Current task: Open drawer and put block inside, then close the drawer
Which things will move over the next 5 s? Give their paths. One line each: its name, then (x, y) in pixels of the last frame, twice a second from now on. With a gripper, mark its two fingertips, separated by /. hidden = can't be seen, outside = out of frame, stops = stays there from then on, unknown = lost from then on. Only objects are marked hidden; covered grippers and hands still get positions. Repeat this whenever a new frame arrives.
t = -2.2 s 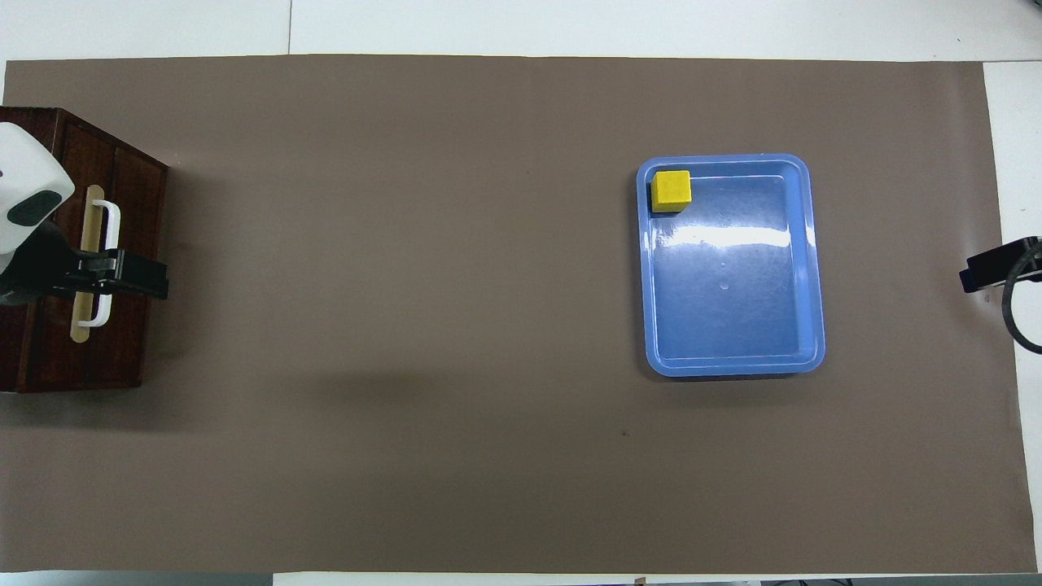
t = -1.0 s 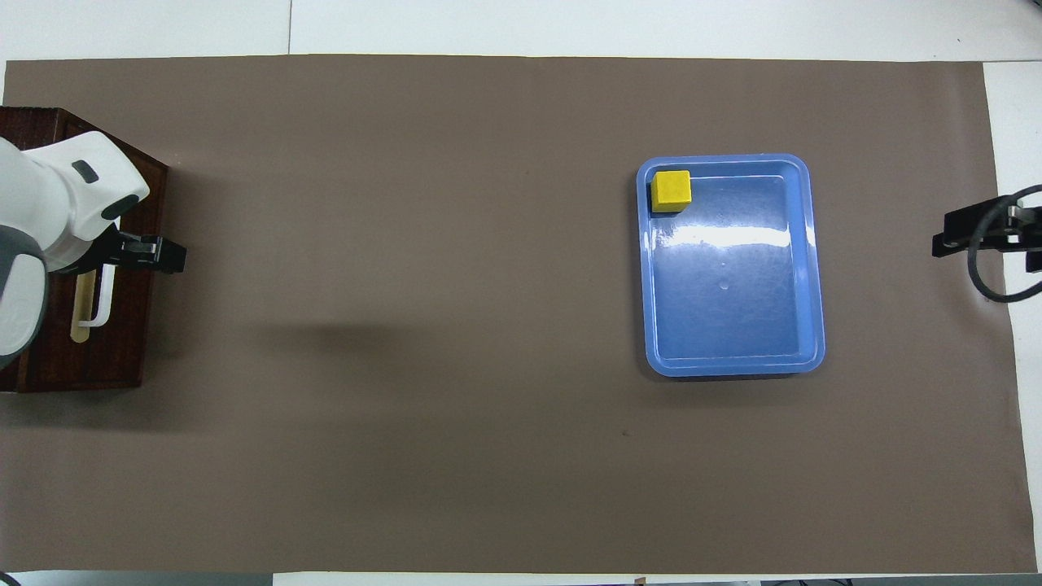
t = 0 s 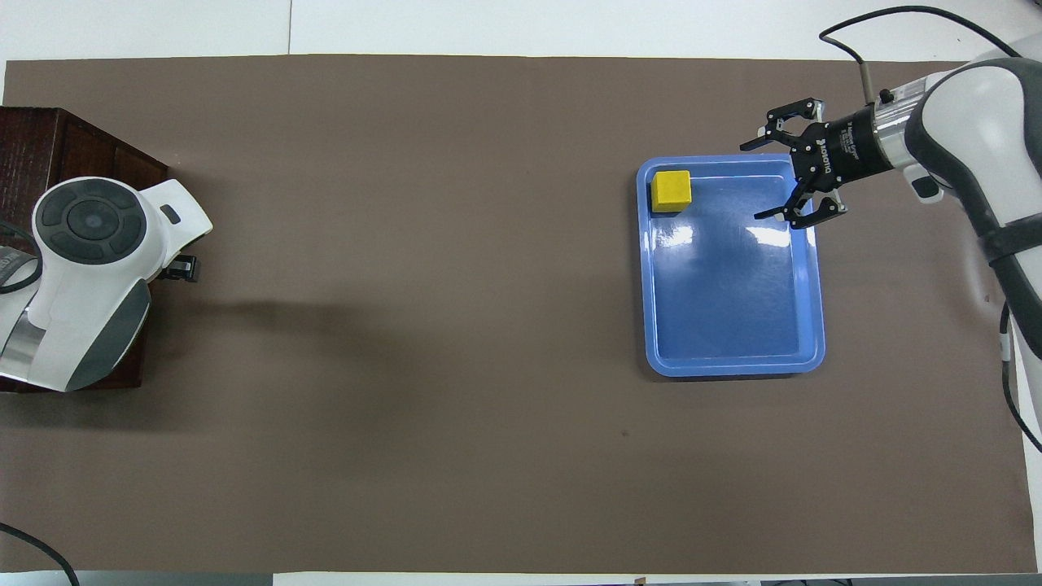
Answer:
yellow block: (671, 190) (671, 190) (671, 190) (671, 190) (671, 190) (671, 190) (671, 188) (670, 179) (660, 159) (618, 150) (573, 160)
wooden drawer with white handle: (46, 257) (46, 257) (48, 257) (60, 258) (85, 259) (102, 259) stops
robot's left gripper: (169, 269)/(90, 258) (169, 267)/(92, 256) (174, 268)/(101, 256) (198, 269)/(126, 253) (230, 271)/(160, 256) (250, 276)/(181, 261) (251, 276)/(181, 260) (257, 276)/(187, 261) (258, 276)/(189, 261) (251, 254)/(175, 241) (265, 236)/(185, 230)
robot's right gripper: (759, 213)/(745, 150) (721, 213)/(710, 156) (699, 208)/(689, 153) (686, 206)/(677, 152) (683, 204)/(674, 149) (681, 205)/(672, 151) (678, 204)/(670, 155) (672, 196)/(667, 164) (672, 170)/(667, 134) (624, 164)/(618, 121) (573, 181)/(567, 137)

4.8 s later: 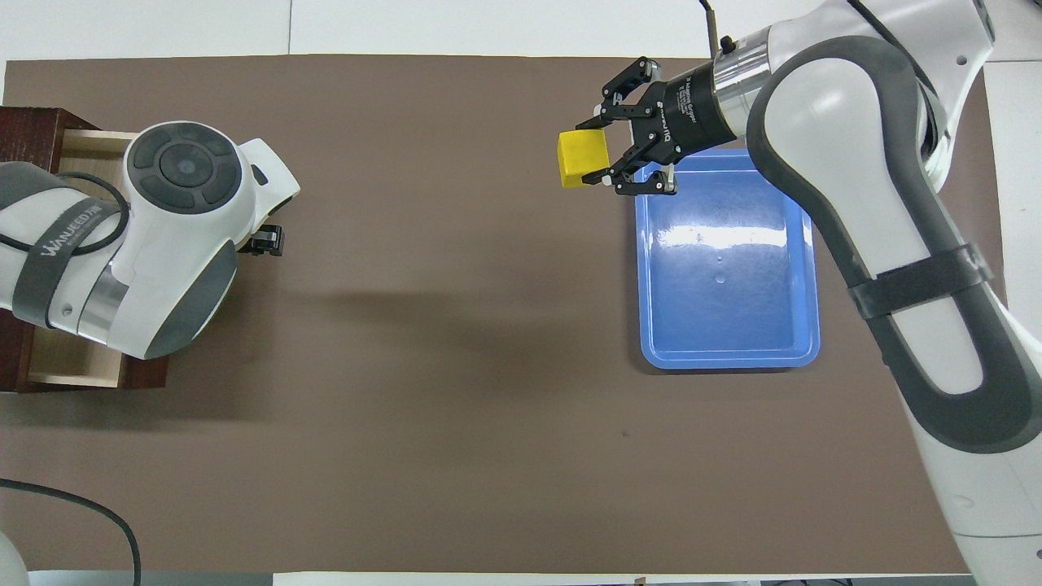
yellow block: (583, 158) (561, 163) (536, 169) (512, 174) (484, 177) (458, 177) (458, 177) (452, 181) stops
robot's left gripper: (252, 245)/(174, 235) (291, 221)/(211, 227) (358, 182)/(311, 239) (383, 149)/(378, 223) (415, 160)/(417, 232) (424, 165)/(426, 237) stops
robot's right gripper: (586, 175)/(580, 132) (558, 183)/(554, 139) (533, 188)/(531, 144) (508, 196)/(505, 151) (486, 197)/(483, 152) (460, 197)/(458, 151) (459, 197)/(457, 151) (450, 203)/(447, 157) stops

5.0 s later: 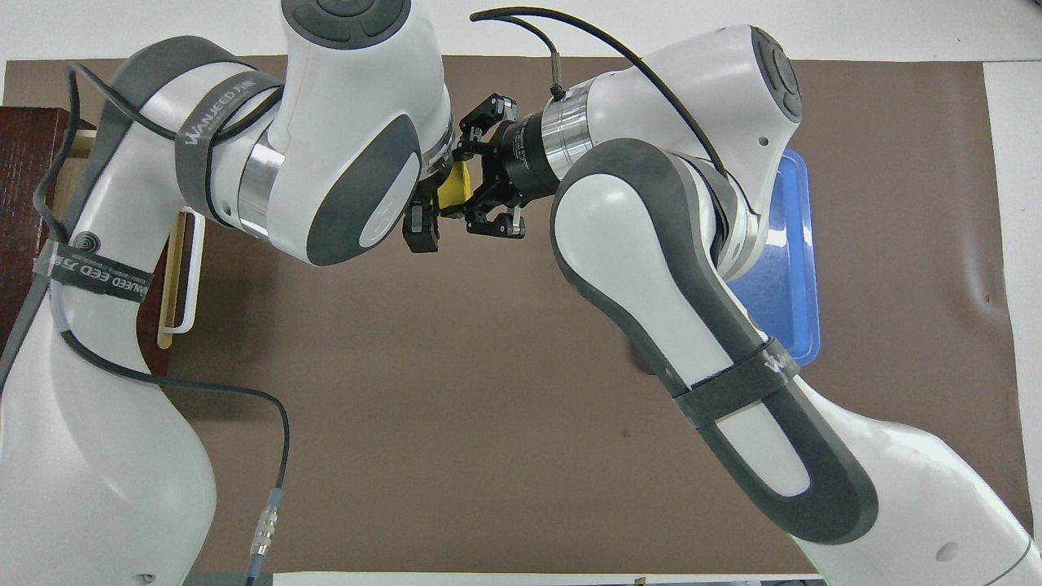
yellow block: (449, 184) (449, 184) (449, 184) (449, 184) (449, 188) (431, 183) (307, 148) (173, 142) (103, 155) (80, 195) (88, 235)
robot's left gripper: (427, 163)/(429, 232) (425, 158)/(427, 228) (427, 162)/(429, 227) (429, 172)/(430, 216) (429, 172)/(430, 215) (425, 169)/(422, 212) (299, 131)/(293, 174) (168, 127)/(159, 168) (104, 137)/(91, 178) (82, 177)/(68, 218) (85, 214)/(73, 254)
robot's right gripper: (447, 209)/(444, 163) (447, 208)/(444, 162) (447, 208)/(444, 162) (446, 208)/(444, 162) (448, 214)/(446, 154) (476, 202)/(477, 123) (627, 157)/(629, 81) (793, 193)/(747, 136) (1005, 180)/(920, 169) outside/(977, 224) outside/(975, 280)

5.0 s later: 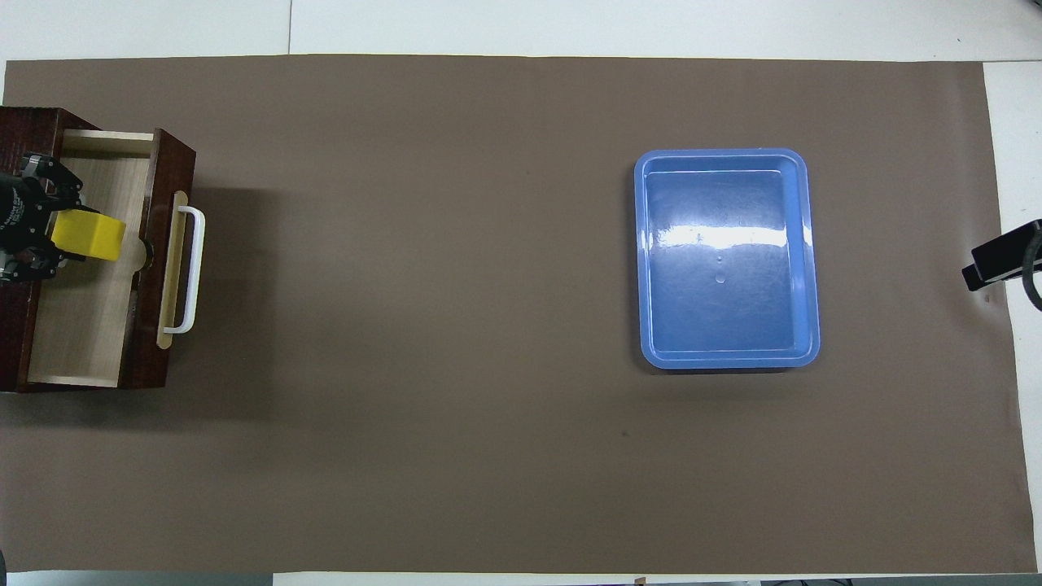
yellow block: (88, 234) (100, 243) (107, 249) (111, 252) (113, 254) (114, 254) (114, 254) (114, 254) (114, 254) (98, 254) hidden
wooden drawer with white handle: (111, 259) (111, 259) (111, 259) (111, 259) (111, 259) (111, 259) (111, 259) (111, 259) (111, 259) (96, 259) (61, 258)
robot's left gripper: (86, 213)/(74, 253) (95, 224)/(89, 264) (102, 229)/(95, 269) (107, 235)/(100, 273) (112, 234)/(104, 274) (104, 216)/(92, 282) (92, 190)/(73, 264) (207, 200)/(194, 271) (184, 209)/(174, 276) (160, 206)/(149, 273) (95, 208)/(82, 275)
robot's right gripper: outside/(975, 279) outside/(953, 276) outside/(972, 270) (1040, 272)/(952, 279) stops

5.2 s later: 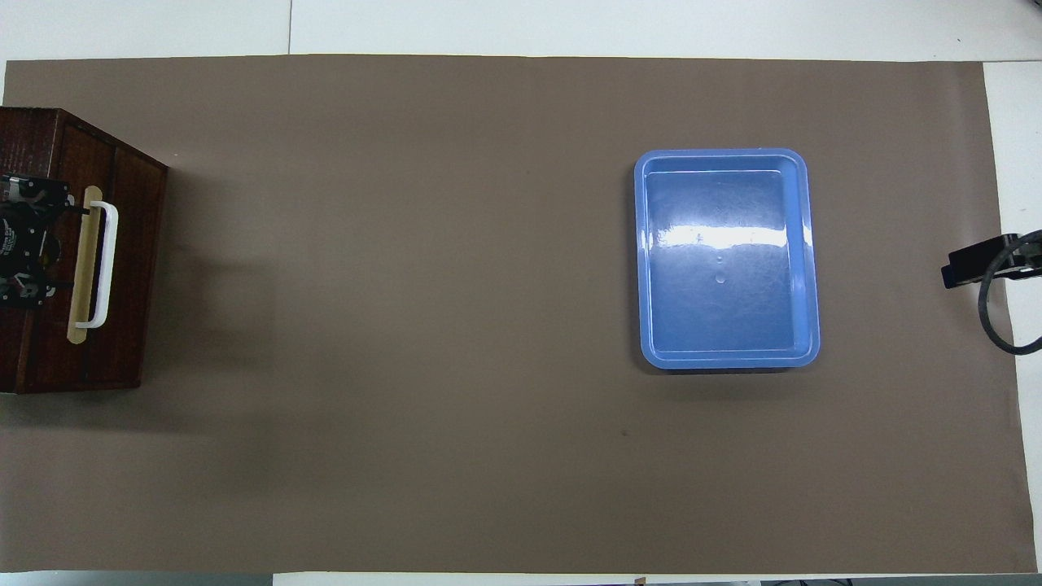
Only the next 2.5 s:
robot's left gripper: (76, 212)/(62, 279) (77, 211)/(62, 278) (95, 197)/(61, 266) (91, 219)/(18, 267) (138, 247)/(53, 271) (186, 248)/(100, 262)

